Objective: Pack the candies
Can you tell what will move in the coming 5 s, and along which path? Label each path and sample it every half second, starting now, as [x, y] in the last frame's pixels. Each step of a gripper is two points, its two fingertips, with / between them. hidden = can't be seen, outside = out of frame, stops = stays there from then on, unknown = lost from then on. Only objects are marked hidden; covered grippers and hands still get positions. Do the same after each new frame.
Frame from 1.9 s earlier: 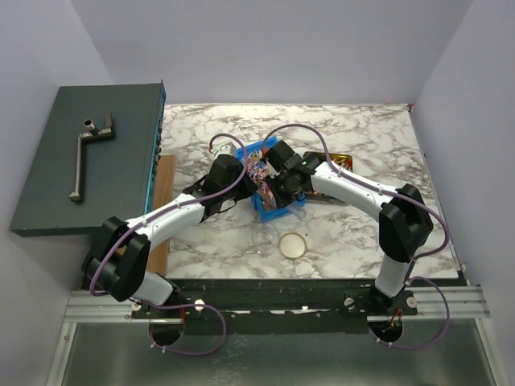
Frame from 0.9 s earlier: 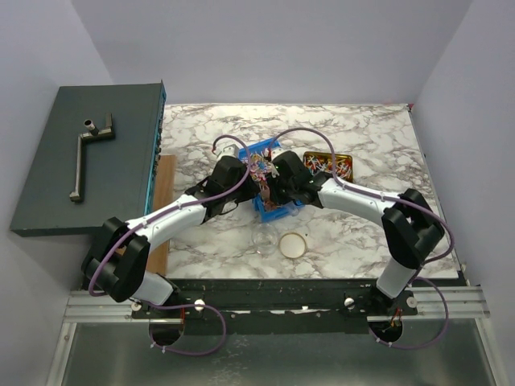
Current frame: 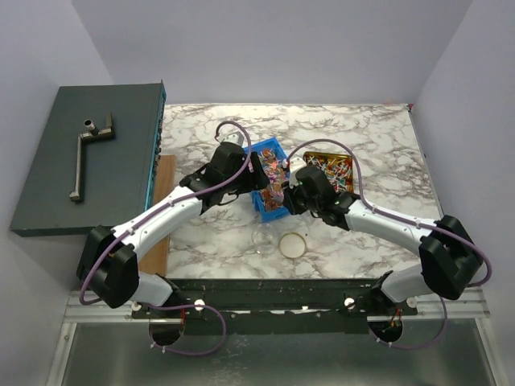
clear plastic scoop: [283, 199] [285, 203] [278, 206] [278, 218] [282, 230] [284, 239] [283, 245] [282, 247] [282, 246] [284, 246] [286, 242]
robot's left gripper: [247, 183]/[267, 179] [240, 182]/[261, 179] [222, 191]/[245, 191] [212, 201]/[235, 204] [203, 205]/[228, 211] stops
robot's right gripper: [286, 201]/[291, 198] [288, 203]/[292, 200] [281, 211]/[285, 207] [276, 226]/[281, 221] [283, 239]/[288, 235] [289, 250]/[294, 246] [288, 259]/[293, 255] [288, 258]/[293, 254] stops

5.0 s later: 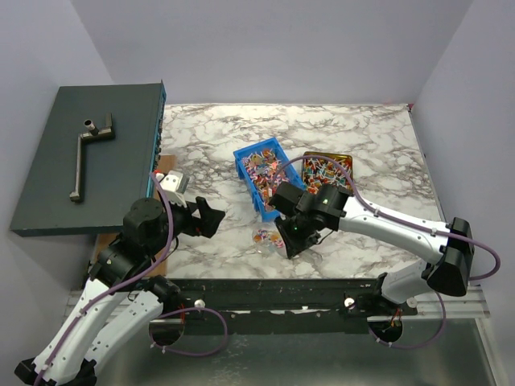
clear plastic scoop: [286, 242] [290, 237] [292, 230] [290, 218] [288, 208] [284, 204] [277, 199] [270, 192] [274, 193] [280, 196] [286, 202]
robot's right gripper: [291, 255]/[296, 252] [292, 253]/[298, 250] [294, 239]/[300, 236] [294, 216]/[299, 214] [293, 216]/[299, 214] [288, 213]/[293, 211] [278, 207]/[283, 205] [270, 199]/[275, 198] [272, 197]/[277, 195] [280, 199]/[285, 197] [287, 208]/[291, 205]

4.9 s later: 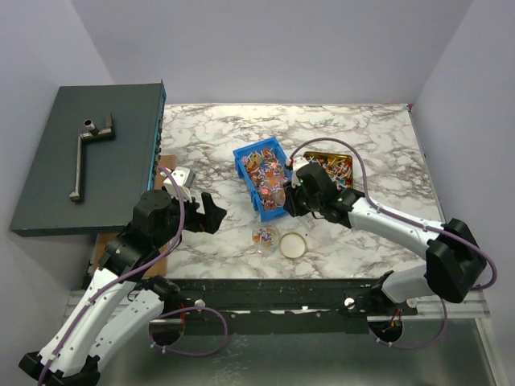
clear plastic scoop: [286, 201] [288, 207] [286, 223] [286, 238] [284, 246] [283, 247] [283, 246] [285, 242] [291, 233] [311, 208] [331, 183]
robot's right gripper: [286, 206]/[291, 204] [288, 214]/[293, 211] [287, 233]/[292, 229] [289, 250]/[294, 246] [288, 257]/[293, 253] [287, 260]/[292, 256] [288, 260]/[294, 256] [290, 257]/[296, 254] [293, 245]/[299, 243] [311, 214]/[317, 212] [333, 184]/[340, 181]

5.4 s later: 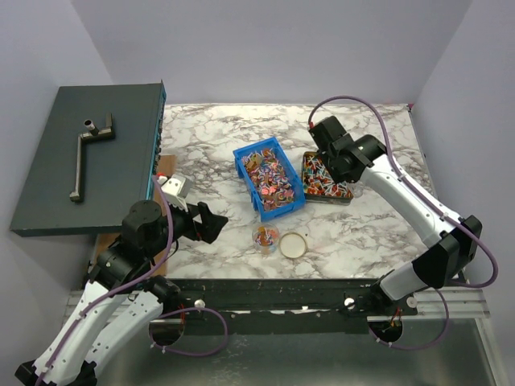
clear plastic scoop: [339, 173] [336, 173] [333, 172] [331, 173] [330, 175] [325, 176] [324, 177] [327, 177] stops
robot's right gripper: [342, 174]/[348, 171] [351, 177]/[355, 172] [353, 184]/[356, 179] [352, 186]/[355, 181] [342, 184]/[345, 180] [326, 185]/[329, 180] [329, 185]/[333, 181] [332, 184]/[336, 181] [331, 188]/[336, 185] [330, 181]/[335, 178] [332, 185]/[338, 183]

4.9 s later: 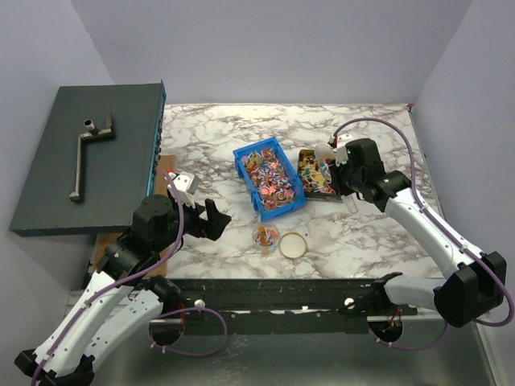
clear plastic scoop: [333, 171] [313, 189] [295, 216] [292, 237] [289, 245] [286, 247] [287, 246] [290, 244] [303, 225] [329, 189] [338, 179]
robot's right gripper: [333, 185]/[339, 182] [316, 199]/[321, 196] [299, 228]/[304, 224] [298, 248]/[303, 244] [296, 255]/[300, 250] [295, 260]/[300, 256] [294, 261]/[299, 256] [298, 259]/[303, 256] [307, 235]/[313, 232] [328, 192]/[334, 190] [340, 180]/[345, 177]

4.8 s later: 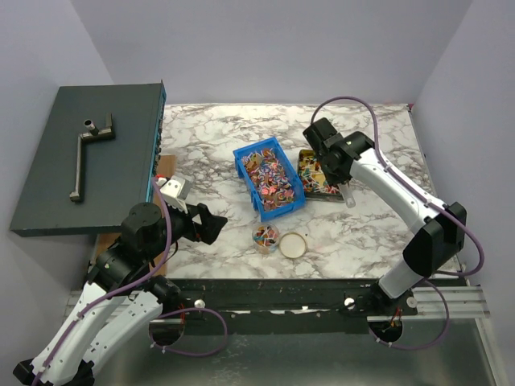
clear plastic scoop: [337, 179] [338, 179] [337, 180] [333, 180] [329, 179] [319, 179] [314, 179] [314, 179] [315, 179] stops
robot's right gripper: [338, 181]/[344, 179] [345, 185]/[350, 181] [346, 191]/[349, 186] [344, 192]/[347, 187] [335, 191]/[338, 186] [323, 192]/[326, 187] [315, 189]/[319, 185] [313, 189]/[317, 186] [314, 190]/[319, 187] [318, 187]/[323, 184] [323, 182]/[328, 179]

